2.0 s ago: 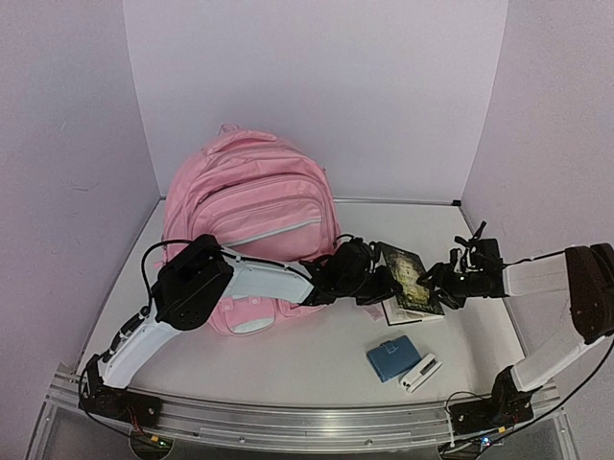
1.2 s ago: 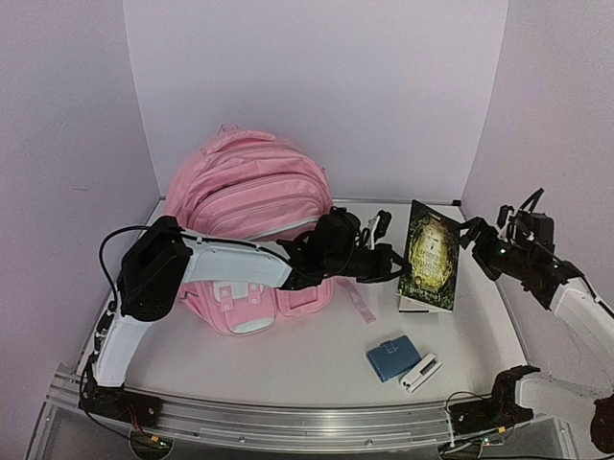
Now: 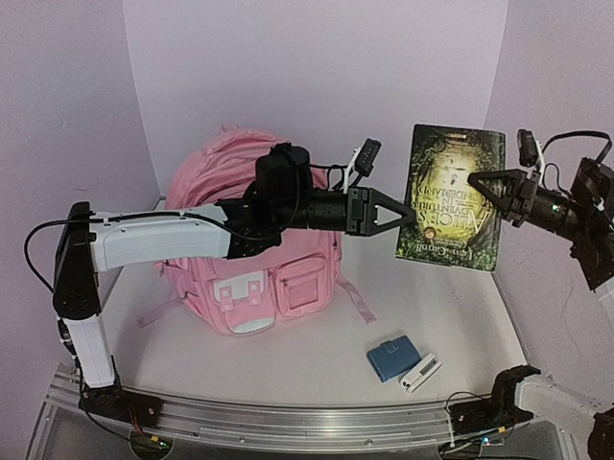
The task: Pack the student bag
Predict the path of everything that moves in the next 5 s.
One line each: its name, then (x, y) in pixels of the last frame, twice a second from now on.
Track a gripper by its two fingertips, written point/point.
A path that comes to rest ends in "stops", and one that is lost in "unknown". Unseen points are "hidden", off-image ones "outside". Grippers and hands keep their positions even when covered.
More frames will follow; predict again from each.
green Alice in Wonderland book: (451, 196) (436, 185) (410, 173) (385, 160) (359, 187) (334, 228) (329, 224) (324, 167) (318, 119) (314, 94) (306, 99)
left gripper: (416, 217)/(413, 218) (404, 210)/(401, 212) (383, 202)/(380, 204) (362, 194)/(359, 196) (333, 218)/(330, 220) (301, 254)/(299, 255) (296, 250)/(294, 251) (278, 187)/(276, 189) (252, 177)/(250, 183) (244, 200)/(238, 202) (240, 207)/(233, 207)
right gripper: (468, 178)/(470, 182) (455, 164)/(457, 168) (433, 150)/(435, 154) (412, 136)/(414, 140) (396, 148)/(399, 153) (382, 170)/(386, 176) (362, 186)/(365, 189) (362, 138)/(364, 142) (359, 98)/(362, 102) (357, 78)/(360, 82) (350, 81)/(352, 85)

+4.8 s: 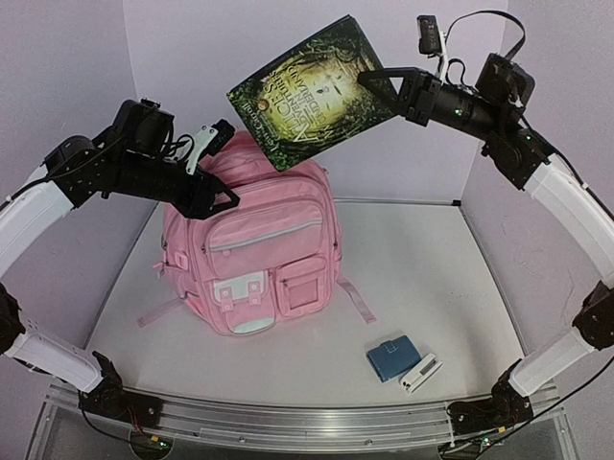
green Alice in Wonderland book: (313, 93) (298, 106) (292, 134) (291, 172) (291, 209) hidden hidden hidden hidden hidden hidden
left gripper: (240, 199)/(231, 198) (241, 215)/(236, 217) (241, 222)/(238, 224) (242, 222)/(239, 225) (243, 222)/(240, 225) (243, 221)/(240, 225) (237, 214)/(230, 213) (236, 188)/(231, 192) (232, 173)/(227, 178) (225, 165)/(218, 166) (219, 158)/(211, 157)
right gripper: (357, 77)/(360, 80) (341, 86)/(344, 90) (329, 111)/(333, 113) (320, 145)/(324, 146) (311, 180)/(315, 178) (303, 187)/(306, 170) (330, 157)/(332, 153) (344, 213)/(345, 217) (341, 245)/(342, 249) (335, 254)/(337, 258) (332, 261)/(334, 265)

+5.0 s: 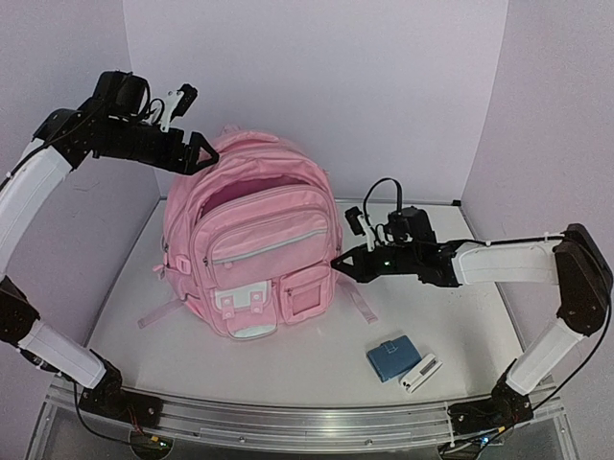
left gripper: (219, 157)/(211, 156) (215, 166)/(211, 166) (211, 169)/(209, 170) (212, 170)/(209, 171) (215, 169)/(212, 171) (213, 169)/(210, 171) (211, 169)/(209, 171) stops
right gripper: (331, 263)/(333, 266) (345, 246)/(346, 249) (352, 235)/(353, 238) (349, 204)/(350, 207) (326, 185)/(327, 188) (302, 180)/(319, 169) (315, 175)/(325, 172) (329, 175)/(330, 180) (323, 180)/(325, 185) (318, 178)/(319, 184) (312, 174)/(313, 178)

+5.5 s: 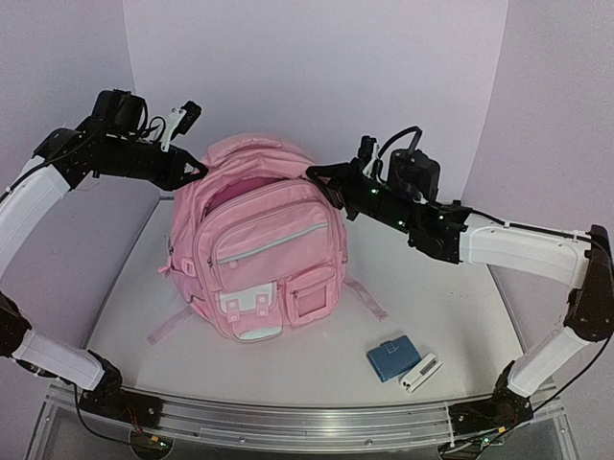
left gripper: (208, 171)/(205, 172) (209, 171)/(206, 172) (210, 170)/(207, 172) (210, 170)/(207, 172) (210, 171)/(207, 172) (211, 171)/(208, 172) (211, 172)/(207, 175) (205, 176)/(200, 180) (190, 217)/(187, 222) (192, 259)/(189, 264) (203, 262)/(200, 267)
right gripper: (306, 170)/(307, 173) (267, 172)/(268, 177) (220, 186)/(221, 191) (188, 213)/(190, 218) (173, 254)/(174, 259) (177, 298)/(179, 302) (171, 296)/(178, 299) (187, 256)/(201, 258) (280, 185)/(287, 188) (330, 183)/(332, 187) (337, 187)/(339, 191)

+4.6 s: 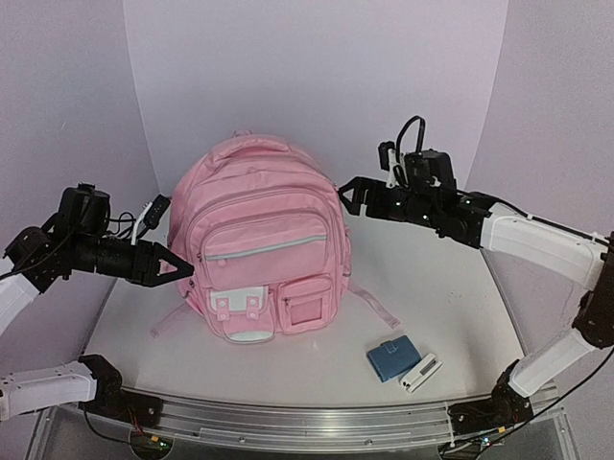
left gripper: (194, 268)/(191, 273) (204, 261)/(201, 265) (202, 261)/(199, 265) (198, 251)/(195, 254) (196, 237)/(193, 240) (196, 230)/(193, 233) (201, 212)/(198, 215) (217, 186)/(214, 190) (225, 186)/(222, 191) (204, 202)/(202, 209) (200, 208)/(197, 216)
right gripper: (338, 190)/(340, 194) (337, 186)/(339, 191) (339, 189)/(340, 193) (340, 191)/(341, 196) (335, 201)/(345, 196) (320, 221)/(336, 211) (311, 230)/(321, 226) (308, 231)/(310, 234) stops

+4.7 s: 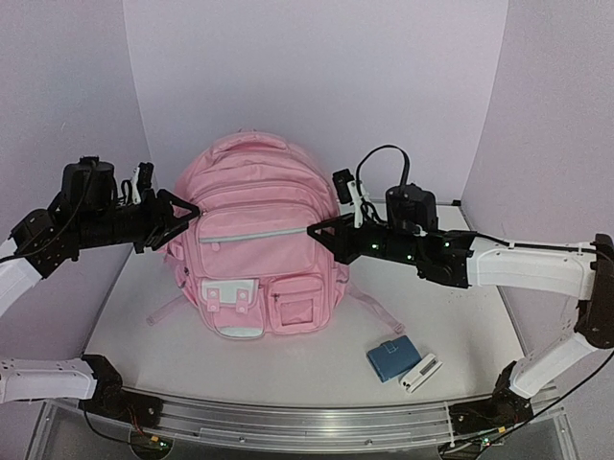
pink backpack: (256, 236) (257, 235) (257, 235) (260, 233) (264, 231) (265, 230) (270, 231) (276, 232) stops
left gripper: (200, 209)/(198, 216) (200, 208)/(197, 217) (200, 207)/(197, 218) (205, 196)/(204, 201) (230, 174)/(229, 178) (271, 174)/(270, 178) (300, 179)/(298, 183) (319, 184)/(317, 188) (336, 182)/(334, 186) (350, 188)/(345, 187) (341, 209)/(326, 194)
right gripper: (307, 229)/(309, 232) (307, 229)/(309, 232) (308, 229)/(310, 232) (310, 228)/(312, 231) (313, 226)/(315, 229) (314, 225)/(316, 228) (319, 224)/(321, 227) (326, 223)/(328, 226) (331, 219)/(333, 222) (331, 218)/(337, 219) (332, 212)/(345, 210)

